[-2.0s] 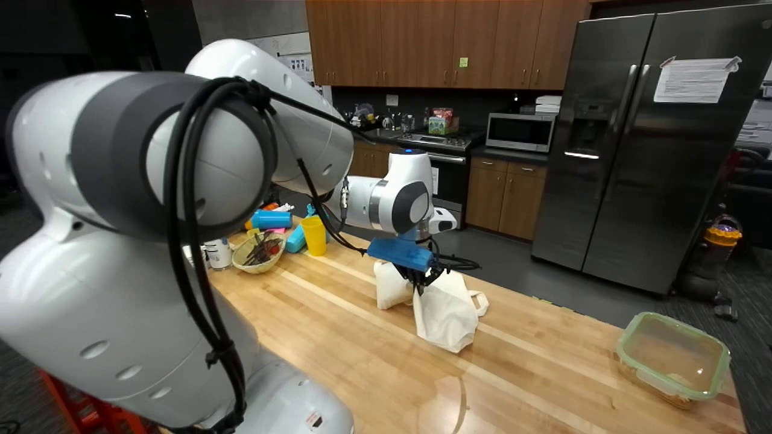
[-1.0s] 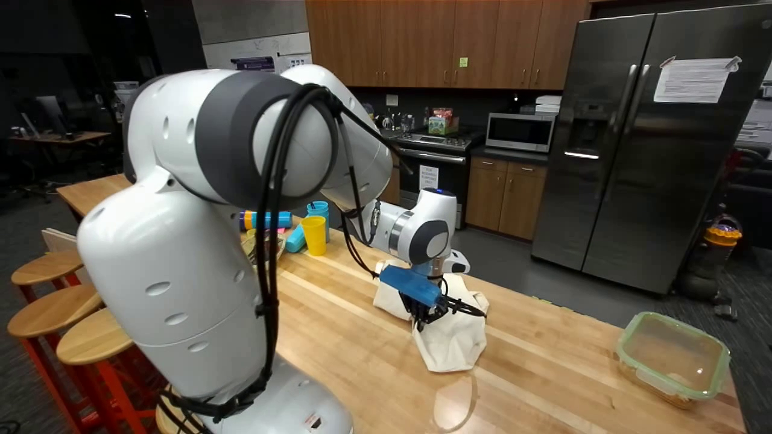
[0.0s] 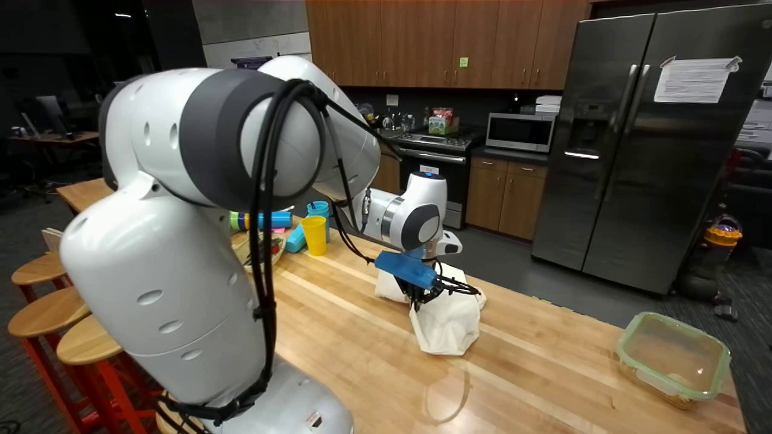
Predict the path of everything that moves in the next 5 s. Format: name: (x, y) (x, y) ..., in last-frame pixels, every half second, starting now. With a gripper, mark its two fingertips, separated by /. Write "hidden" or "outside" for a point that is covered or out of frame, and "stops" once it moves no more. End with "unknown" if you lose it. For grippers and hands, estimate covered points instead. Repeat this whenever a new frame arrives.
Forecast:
cream canvas tote bag: (432, 305) (435, 317) (437, 321) (440, 323) (452, 328) (496, 355) (551, 331) (591, 291) (567, 212) (514, 216) (487, 235)
gripper: (416, 311)/(415, 311) (420, 331)/(419, 331) (421, 340)/(420, 339) (421, 339)/(420, 338) (442, 338)/(441, 337) (504, 333)/(502, 333) (582, 321)/(579, 320) (632, 211)/(629, 211) (601, 135)/(597, 136) (539, 136)/(536, 137) (507, 163)/(504, 164)

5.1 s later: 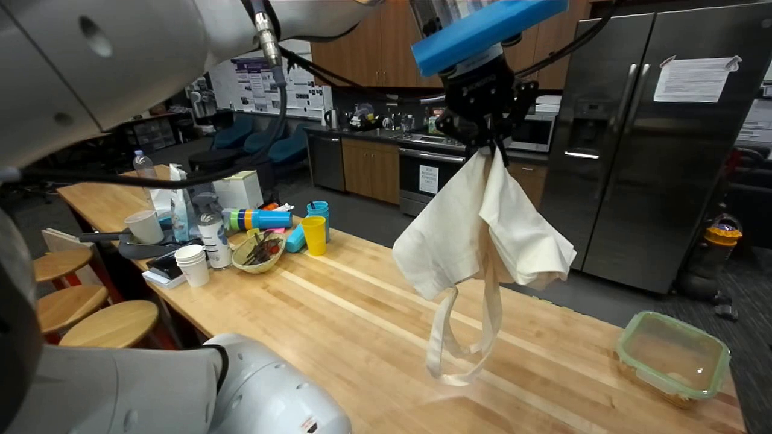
cream canvas tote bag: (484, 237) (481, 247) (481, 247) (481, 247) (477, 248) (444, 252) (411, 257) (382, 265) (359, 279) (335, 293) (342, 288)
gripper: (505, 167)/(503, 168) (502, 178)/(499, 179) (502, 178)/(499, 179) (502, 178)/(499, 179) (502, 178)/(499, 179) (491, 184)/(489, 185) (440, 201)/(438, 202) (375, 213)/(374, 213) (335, 235)/(334, 235) (327, 262)/(326, 262) (359, 250)/(357, 251)

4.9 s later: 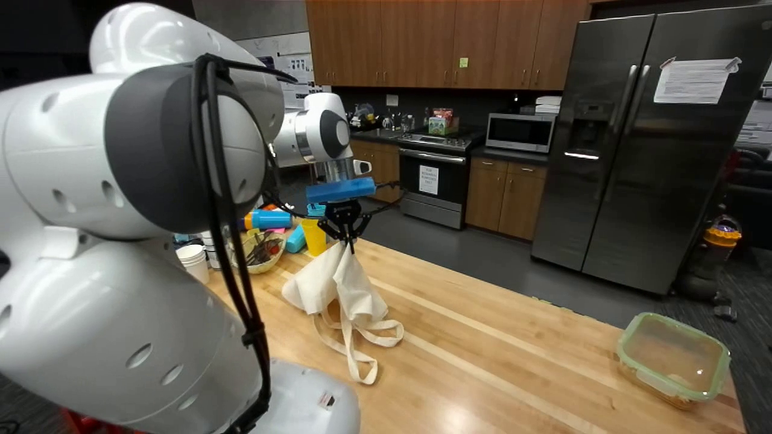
cream canvas tote bag: (337, 291) (375, 270) (381, 270) (381, 269) (381, 270) (379, 276) stops
gripper: (353, 253)/(352, 254) (381, 238)/(379, 238) (385, 239)/(383, 239) (387, 235)/(386, 236) (381, 240)/(380, 241) (361, 255)/(360, 255) (356, 266)/(355, 266) stops

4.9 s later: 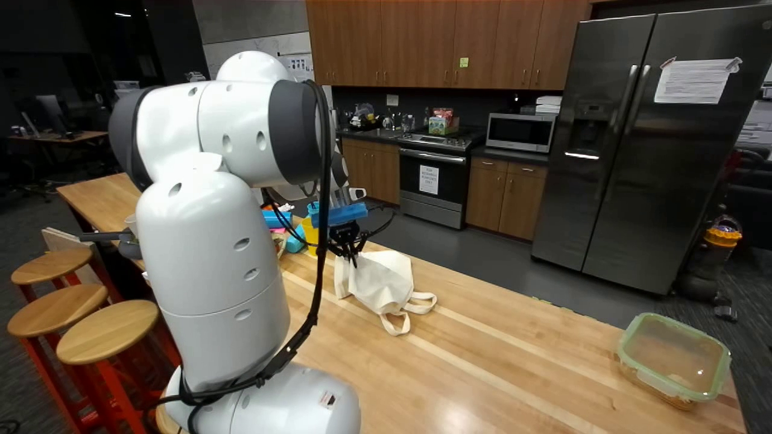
gripper: (356, 267)/(355, 268) (356, 267)/(355, 268) (356, 267)/(355, 268) (356, 267)/(355, 268) (356, 267)/(355, 268) (356, 269)/(355, 269) (356, 271)/(355, 271) (356, 273)/(355, 273) (357, 281)/(355, 282) (357, 286)/(356, 286) (358, 293)/(357, 293)

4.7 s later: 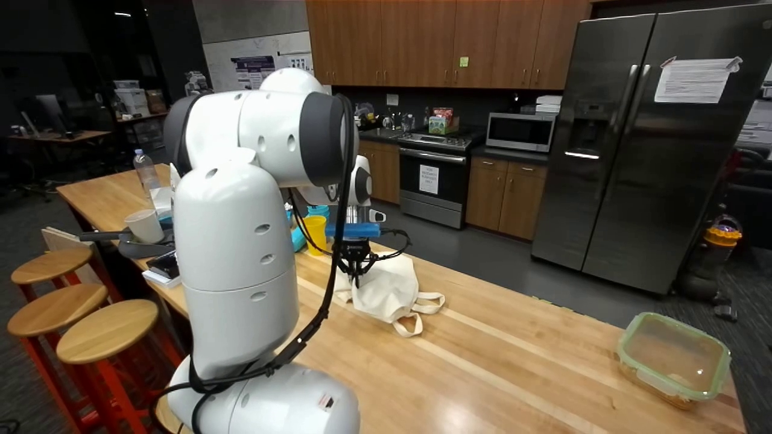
cream canvas tote bag: (381, 288) (384, 295) (384, 303) (383, 309) (381, 313) (380, 318) (381, 320) (383, 318) (386, 310) (389, 305) (393, 303)
gripper: (357, 289)/(356, 289) (359, 299)/(358, 299) (362, 313)/(360, 312) (356, 316)/(355, 316) (349, 320)/(348, 319) (348, 325)/(347, 324) (351, 327)/(350, 327) (353, 323)/(353, 323) (352, 306)/(352, 306) (358, 292)/(357, 291) (368, 283)/(368, 282)

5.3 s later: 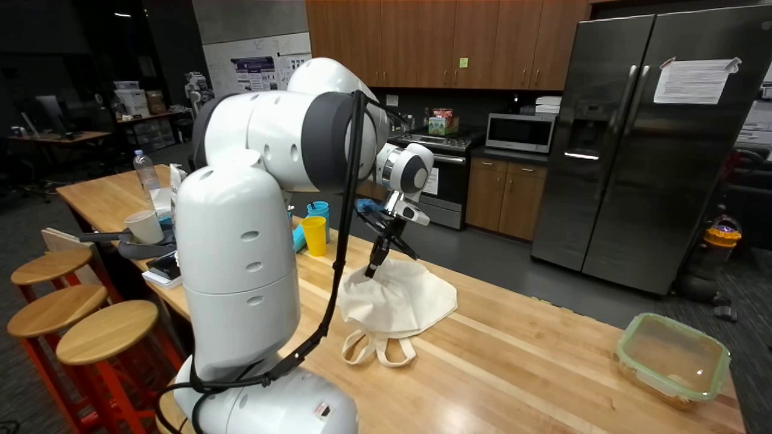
cream canvas tote bag: (394, 301) (382, 304) (372, 307) (364, 308) (358, 308) stops
gripper: (369, 277)/(369, 277) (352, 287)/(352, 286) (340, 300)/(340, 300) (332, 309)/(332, 308) (326, 310)/(326, 310) stops

